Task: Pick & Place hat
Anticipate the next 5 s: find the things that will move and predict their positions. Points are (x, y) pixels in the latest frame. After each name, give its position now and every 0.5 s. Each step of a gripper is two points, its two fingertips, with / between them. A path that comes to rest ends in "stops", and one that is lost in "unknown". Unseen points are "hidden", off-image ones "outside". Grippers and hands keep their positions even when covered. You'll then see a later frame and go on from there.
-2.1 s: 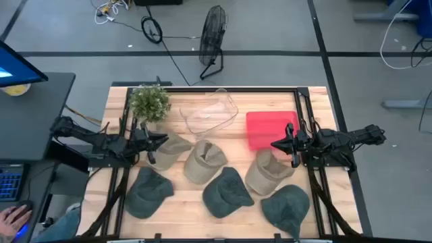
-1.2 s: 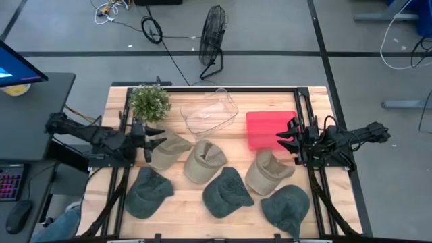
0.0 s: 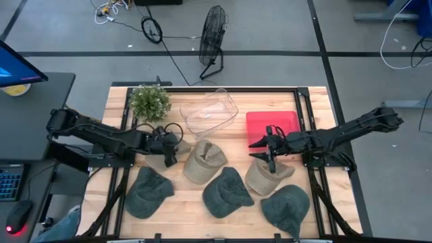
beige cap: (167, 150) (167, 151) (174, 143) (180, 135) (186, 128) (190, 121) (193, 115) (196, 110) stops
clear plastic container: (209, 112) (209, 112) (209, 112) (209, 112) (209, 112) (206, 112) (203, 112) (200, 112) stops
robot's left gripper: (175, 142)/(178, 150) (175, 148)/(177, 155) (169, 155)/(171, 161) (179, 157)/(179, 157) (193, 135)/(193, 135) (214, 108)/(214, 109) (212, 110)/(212, 110) (204, 117)/(204, 118) (208, 120)/(207, 128) (203, 153)/(201, 161) (209, 161)/(207, 169)

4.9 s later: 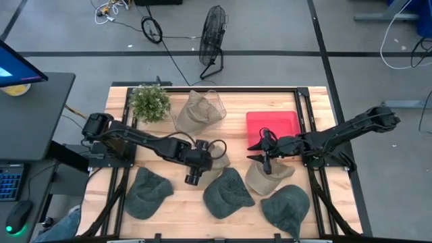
beige cap: (207, 163) (207, 166) (206, 156) (200, 128) (193, 112) (191, 113) (192, 114) stops
robot's left gripper: (208, 162)/(206, 170) (208, 160)/(206, 168) (205, 160)/(205, 161) (203, 130)/(203, 130) (196, 110)/(196, 110) (191, 121)/(191, 122) (191, 121)/(190, 126) (192, 121)/(192, 130) (194, 127)/(193, 136) stops
robot's right gripper: (247, 157)/(247, 150) (247, 157)/(248, 150) (248, 157)/(248, 150) (247, 156)/(248, 149) (247, 156)/(248, 149) (248, 156)/(248, 149) (247, 156)/(247, 149) (249, 158)/(249, 151) (260, 177)/(262, 170) (271, 173)/(273, 167) (273, 176)/(275, 170)

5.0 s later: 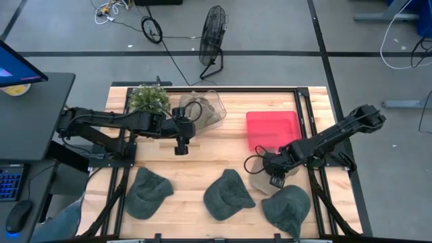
beige cap: (271, 173) (256, 170) (240, 165) (224, 148) (213, 139) (210, 137) (205, 128) (201, 119) (197, 114) (195, 113) (199, 109)
robot's left gripper: (193, 127)/(194, 136) (194, 127)/(194, 136) (200, 134)/(200, 143) (206, 139)/(205, 149) (213, 137)/(211, 146) (212, 140)/(210, 148) (207, 143)/(207, 143) (201, 121)/(201, 121) (192, 121)/(192, 121) (190, 125)/(190, 125) (189, 125)/(189, 126)
robot's right gripper: (273, 176)/(275, 170) (263, 179)/(263, 178) (246, 172)/(246, 172) (230, 152)/(230, 152) (218, 144)/(218, 144) (218, 144)/(218, 144) (219, 147)/(218, 143) (222, 155)/(222, 146) stops

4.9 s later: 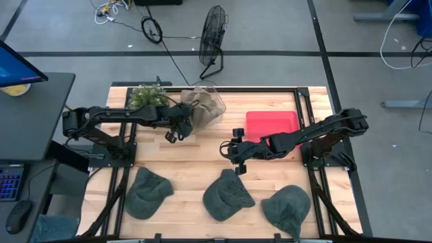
dark green cap: (227, 196) (227, 196) (227, 196) (227, 196) (226, 195) (225, 194) (235, 179) (262, 144) (271, 132) stops
robot's left gripper: (190, 125)/(189, 126) (190, 121)/(189, 125) (196, 117)/(195, 125) (199, 112)/(199, 120) (200, 121)/(201, 128) (200, 143)/(201, 151) (198, 170)/(198, 178) (201, 172)/(201, 181) (202, 170)/(202, 179) (202, 170)/(202, 178) (180, 176)/(181, 184)
robot's right gripper: (224, 155)/(224, 147) (224, 155)/(223, 147) (226, 160)/(226, 152) (240, 199)/(239, 191) (237, 204)/(236, 196) (236, 200)/(236, 199) (240, 181)/(240, 180) (271, 135)/(271, 135) (275, 129)/(275, 129) (273, 134)/(274, 132) (263, 133)/(267, 126)

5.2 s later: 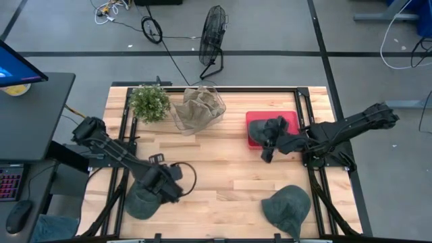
dark green cap: (147, 193) (147, 193) (147, 192) (166, 186) (193, 172) (198, 169) (208, 162) (230, 146) (252, 129) (262, 128) (271, 128)
robot's left gripper: (165, 175)/(167, 183) (154, 188)/(156, 199) (153, 189)/(156, 200) (172, 192)/(172, 193) (199, 178)/(199, 179) (203, 176)/(203, 177) (205, 167)/(204, 171) (204, 163)/(204, 172) stops
robot's right gripper: (254, 140)/(257, 133) (242, 161)/(244, 153) (233, 168)/(234, 159) (219, 184)/(218, 176) (208, 187)/(205, 173) (208, 174)/(207, 164) (211, 174)/(211, 172) (223, 168)/(223, 168) (256, 141)/(256, 140) (274, 135)/(274, 135) (277, 142)/(278, 139)

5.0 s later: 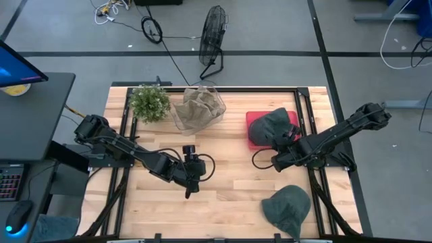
dark green cap: (287, 210) (287, 210) (287, 210) (287, 210) (287, 210) (287, 210) (287, 210) (287, 211) (278, 194) (270, 178) (263, 165)
robot's right gripper: (277, 142)/(278, 139) (278, 147)/(282, 139) (264, 129)/(264, 129) (273, 136)/(273, 136) (272, 134)/(272, 134) (268, 169)/(268, 169) (282, 201)/(284, 195) (290, 206)/(295, 197) (290, 208)/(292, 205) (283, 200)/(283, 200) (264, 160)/(264, 160)

